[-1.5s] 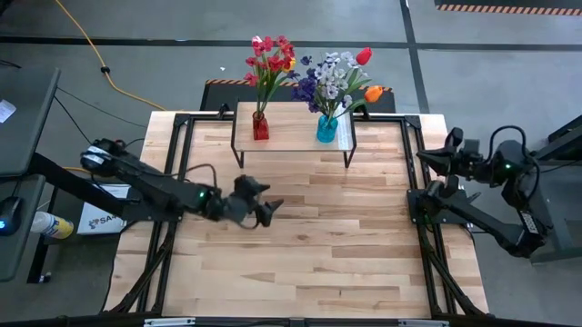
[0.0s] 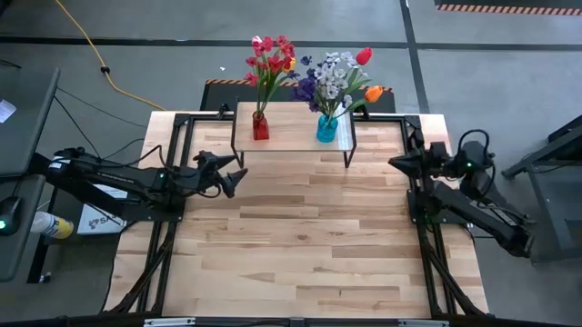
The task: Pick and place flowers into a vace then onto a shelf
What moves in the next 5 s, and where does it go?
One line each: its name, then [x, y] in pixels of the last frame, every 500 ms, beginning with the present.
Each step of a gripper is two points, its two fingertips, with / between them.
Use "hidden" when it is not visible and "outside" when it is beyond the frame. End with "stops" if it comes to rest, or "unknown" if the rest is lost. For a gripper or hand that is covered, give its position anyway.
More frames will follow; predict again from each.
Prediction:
robot's left gripper: [236, 157]/[247, 169] [236, 164]/[247, 176] [232, 164]/[244, 176] [228, 160]/[241, 171] [227, 159]/[242, 168] [229, 155]/[244, 164] [220, 151]/[236, 160] [219, 153]/[235, 162] [230, 163]/[243, 175] [229, 161]/[240, 173] [225, 161]/[234, 171]
robot's right gripper: [389, 161]/[389, 161] [386, 163]/[386, 163] [377, 162]/[377, 161] [372, 158]/[372, 158] [366, 159]/[366, 158] [364, 160]/[364, 160] [366, 158]/[366, 158] [366, 157]/[366, 157] [366, 157]/[366, 157] [375, 153]/[375, 153] [386, 150]/[386, 150]

